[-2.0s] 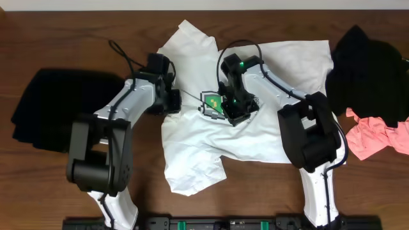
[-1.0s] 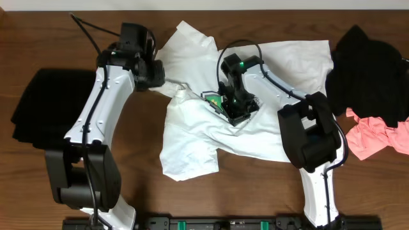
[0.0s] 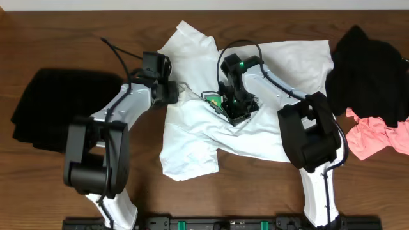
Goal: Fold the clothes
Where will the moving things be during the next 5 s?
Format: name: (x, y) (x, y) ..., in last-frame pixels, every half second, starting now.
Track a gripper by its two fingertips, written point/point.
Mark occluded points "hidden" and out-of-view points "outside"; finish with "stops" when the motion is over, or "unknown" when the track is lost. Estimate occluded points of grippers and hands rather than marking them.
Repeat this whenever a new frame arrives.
robot's left gripper: (167, 93)/(176, 93) (175, 86)/(176, 86) (147, 80)/(147, 80) (121, 90)/(135, 90) (150, 110)/(159, 110) (176, 141)/(176, 141) (175, 177)/(176, 177) (192, 150)/(192, 150) (189, 149)/(189, 149) (192, 172)/(193, 172) (200, 171)/(201, 171)
robot's right gripper: (235, 126)/(235, 126) (235, 126)/(235, 126) (235, 126)/(235, 126) (235, 126)/(235, 126) (246, 107)/(249, 106) (301, 67)/(301, 67) (302, 65)/(302, 65) (301, 74)/(301, 74) (300, 77)/(300, 77) stops

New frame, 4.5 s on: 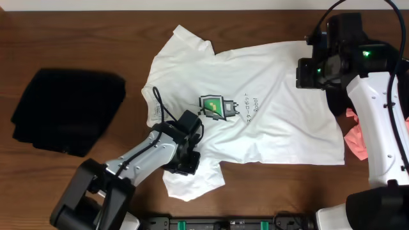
white T-shirt with robot print: (235, 106) (235, 106) (235, 106) (235, 105) (235, 103) (233, 100) (228, 97) (223, 94) (220, 92) stops
robot's left gripper: (191, 171)/(191, 171) (199, 175)/(200, 175) (195, 84)/(196, 84) (192, 95)/(193, 95) (191, 98)/(191, 98) (174, 89)/(175, 89) (172, 80)/(172, 79) (157, 56)/(158, 56) (149, 56)/(151, 56) (133, 66)/(147, 65) (154, 118)/(162, 117)
robot's right gripper: (300, 78)/(300, 78) (299, 77)/(299, 77) (273, 75)/(273, 75) (233, 100)/(233, 100) (228, 79)/(228, 79) (240, 91)/(241, 91) (240, 93)/(241, 93) (242, 99)/(242, 99) (270, 113)/(270, 113) (268, 120)/(268, 120) (273, 122)/(273, 122)

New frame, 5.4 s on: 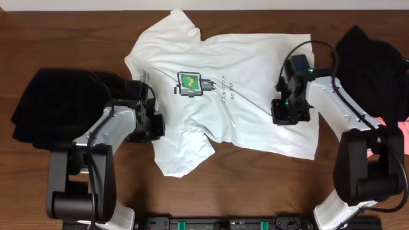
white T-shirt with robot print: (220, 92) (219, 94) (218, 96) (218, 98) (218, 98) (218, 98) (218, 98) (218, 98) (218, 98) (223, 100) (227, 100)
robot's left gripper: (159, 135)/(161, 134) (154, 144)/(155, 143) (145, 153)/(146, 153) (132, 139)/(133, 139) (114, 118)/(132, 112) (126, 140)/(144, 135) (126, 118)/(143, 114) (120, 112)/(137, 109) (117, 113)/(136, 109) (117, 110)/(137, 106) (136, 102)/(136, 102)
robot's right gripper: (279, 123)/(279, 123) (285, 135)/(285, 135) (301, 135)/(301, 135) (299, 123)/(300, 123) (303, 107)/(310, 108) (292, 123)/(312, 128) (296, 119)/(296, 119) (280, 129)/(280, 129) (279, 135)/(279, 135) (287, 139)/(287, 139) (293, 139)/(293, 139)

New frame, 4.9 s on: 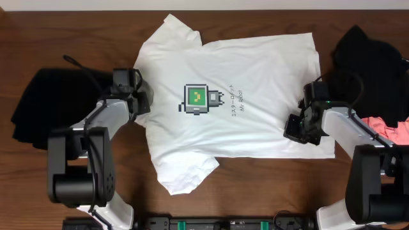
robot's left gripper: (135, 104)/(137, 103) (125, 98)/(129, 98) (118, 111)/(136, 107) (124, 109)/(142, 103) (135, 124)/(154, 119) (157, 153)/(175, 152) (159, 164)/(174, 161) (172, 168)/(173, 167) (168, 112)/(168, 112) (165, 114)/(165, 114) (163, 115)/(164, 115)
robot's right gripper: (292, 139)/(292, 139) (293, 139)/(293, 139) (293, 139)/(293, 139) (291, 137)/(294, 137) (291, 132)/(311, 138) (302, 136)/(321, 145) (302, 135)/(321, 145) (303, 135)/(322, 144) (308, 140)/(319, 145) (305, 151)/(314, 155) (323, 154)/(339, 169)

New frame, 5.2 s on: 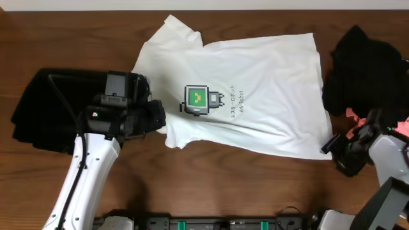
white T-shirt with robot print: (229, 93) (229, 95) (230, 98) (228, 101) (226, 104) stops
robot's left gripper: (163, 115)/(164, 115) (163, 115)/(164, 115) (162, 121)/(162, 121) (150, 130)/(150, 129) (152, 112)/(153, 112) (152, 145)/(162, 142) (153, 163)/(166, 160) (157, 162)/(170, 162) (156, 165)/(171, 166) (161, 165)/(170, 166) (160, 154)/(175, 157)
robot's right gripper: (323, 151)/(337, 165) (326, 157)/(326, 158) (333, 154)/(333, 154) (342, 149)/(342, 149) (342, 131)/(342, 131) (337, 127)/(337, 127) (337, 126)/(337, 126) stops

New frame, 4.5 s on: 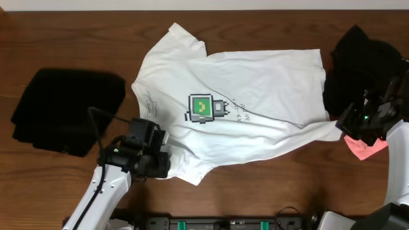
white T-shirt with robot print: (226, 104) (226, 104) (226, 104) (226, 104) (229, 97) (230, 91) stops
robot's left gripper: (161, 165)/(170, 166) (160, 154)/(175, 157) (172, 159)/(174, 159) (175, 158)/(176, 158) (163, 121)/(163, 121) (156, 118)/(156, 118) (158, 108)/(159, 108) (160, 104)/(161, 104) (153, 110)/(171, 108) (169, 123)/(186, 126) (185, 129)/(197, 135)
robot's right gripper: (338, 124)/(338, 124) (338, 124)/(338, 124) (338, 124)/(338, 124) (337, 125)/(337, 125) (327, 104)/(327, 104) (328, 96)/(328, 96) (329, 80)/(329, 80) (324, 84)/(324, 84) stops

